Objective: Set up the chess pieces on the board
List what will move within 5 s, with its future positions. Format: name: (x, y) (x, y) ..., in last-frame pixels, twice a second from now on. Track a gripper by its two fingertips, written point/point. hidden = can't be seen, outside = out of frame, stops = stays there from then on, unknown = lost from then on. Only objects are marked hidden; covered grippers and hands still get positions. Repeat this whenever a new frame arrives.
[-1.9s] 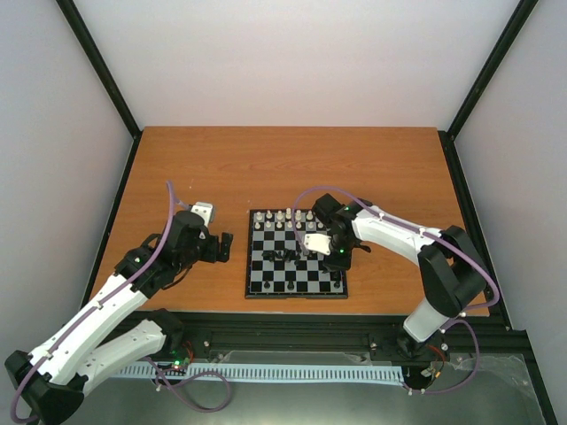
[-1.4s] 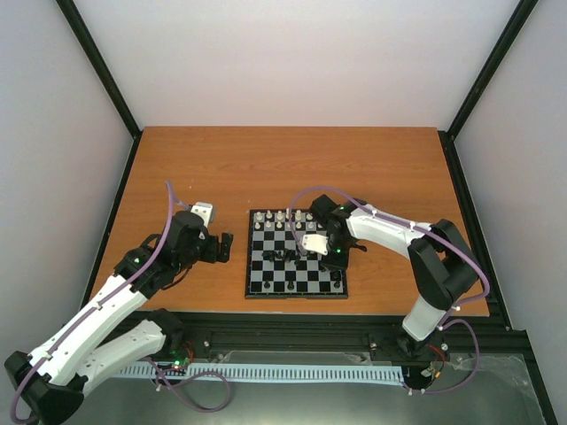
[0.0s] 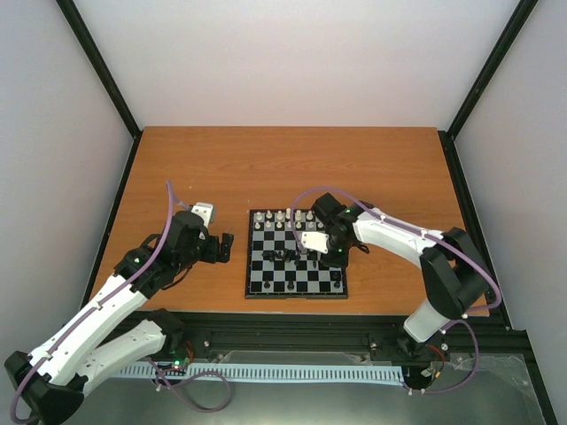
black chess queen: (318, 263) (321, 264) (322, 265) (322, 265) (322, 265) (322, 265) (312, 259) (301, 254) (291, 255) stops
left gripper: (229, 234)/(225, 251) (230, 235)/(226, 251) (230, 235)/(226, 251) (231, 235)/(226, 252) (231, 235)/(227, 252) (231, 235)/(227, 252) (241, 235)/(238, 246) (255, 235)/(253, 241) (280, 245)/(278, 253) (293, 252)/(292, 257) (293, 252)/(292, 256)
right gripper: (320, 265)/(322, 258) (320, 267)/(321, 260) (320, 268)/(321, 261) (320, 268)/(321, 262) (320, 268)/(321, 263) (320, 267)/(321, 263) (312, 262)/(312, 257) (302, 256)/(300, 253) (293, 257)/(291, 253) stops

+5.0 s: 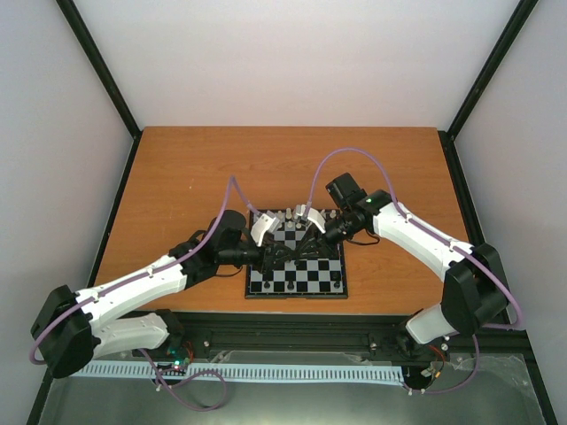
black chess queen: (291, 255) (285, 251) hidden hidden hidden hidden (278, 286) stops
black chess pawn: hidden (313, 251) (313, 251) (313, 251) (313, 251) (313, 251) (313, 251) (313, 251) (313, 254) (314, 263) (313, 248)
left gripper: (293, 252)/(292, 256) (287, 247)/(287, 252) (278, 277)/(276, 282) (280, 280)/(277, 285) (281, 281)/(277, 286) (281, 282)/(276, 287) (273, 259)/(267, 269) (248, 236)/(243, 251) (237, 228)/(232, 244) (237, 228)/(233, 244) (252, 224)/(248, 236)
right gripper: (294, 258)/(291, 252) (315, 250)/(310, 244) (328, 239)/(323, 233) (328, 239)/(323, 233) (327, 239)/(323, 233) (327, 239)/(322, 234) (328, 239)/(324, 233) (319, 250)/(320, 244) (313, 255)/(316, 249) (311, 252)/(315, 246) (313, 244)/(312, 239)

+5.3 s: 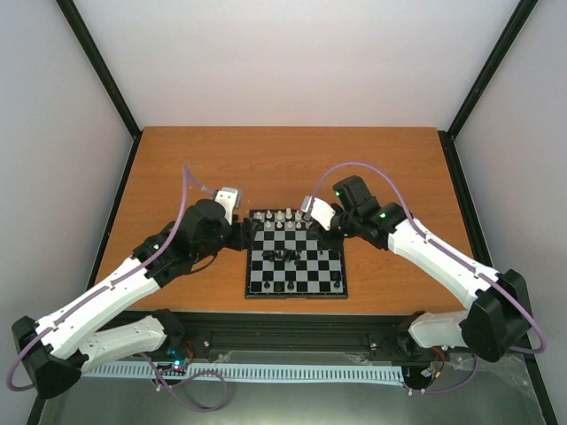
black chess pawn: (313, 237) (307, 235) (306, 233) (307, 232) (301, 232) hidden hidden hidden hidden hidden hidden
left gripper: (261, 221)/(259, 229) (296, 222)/(295, 229) (307, 226)/(306, 231) (308, 228)/(307, 232) (303, 229)/(302, 233) (267, 238)/(266, 243) (259, 265)/(256, 269) (259, 272)/(255, 276) stops
right gripper: (315, 239)/(311, 235) (308, 238)/(306, 233) (307, 237)/(306, 232) (307, 237)/(306, 231) (307, 244)/(305, 238) (312, 250)/(309, 245) stops

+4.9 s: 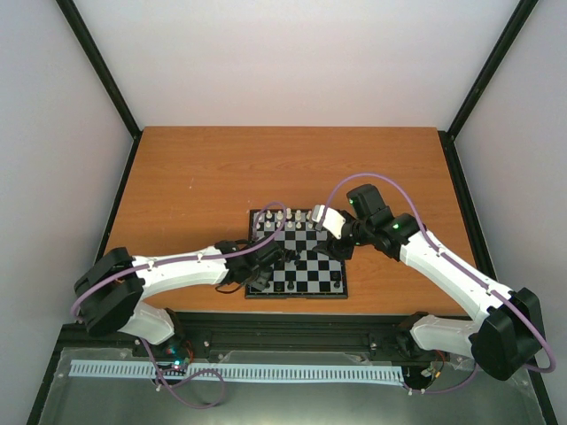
left gripper: (260, 272)/(254, 277) (265, 264)/(259, 269) (273, 257)/(267, 262) (276, 256)/(271, 260) (267, 256)/(263, 260) (260, 268)/(255, 272) (257, 283)/(253, 287) (259, 282)/(253, 286) (260, 280)/(253, 286) (258, 250)/(252, 264) (232, 231)/(227, 249)

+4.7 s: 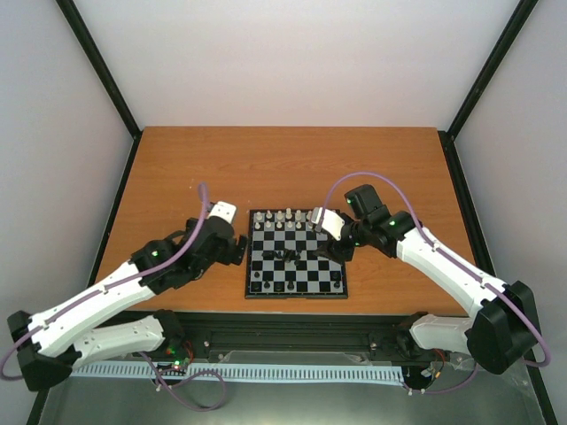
black chess pawn: (280, 257) (280, 257) (280, 257) (280, 257) (280, 257) hidden hidden (267, 274) stops
left gripper: (244, 236)/(238, 254) (223, 226)/(219, 245) (215, 223)/(213, 242) stops
right gripper: (316, 255)/(313, 251) (312, 248)/(314, 242) (288, 251)/(292, 245) (276, 256)/(280, 250) (277, 258)/(281, 254) (276, 253)/(279, 250) (270, 259)/(273, 256) (266, 273)/(269, 269) (266, 274)/(268, 271) (265, 275)/(269, 270) (277, 266)/(280, 259)

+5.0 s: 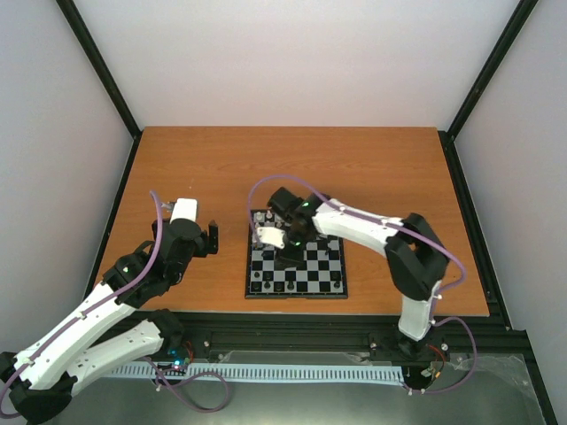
left gripper: (214, 220)/(213, 241) (219, 224)/(218, 244) (222, 225)/(220, 245) (224, 226)/(221, 247) stops
right gripper: (276, 266)/(280, 259) (327, 267)/(328, 260) (329, 263)/(329, 256) (328, 259)/(327, 252) stops

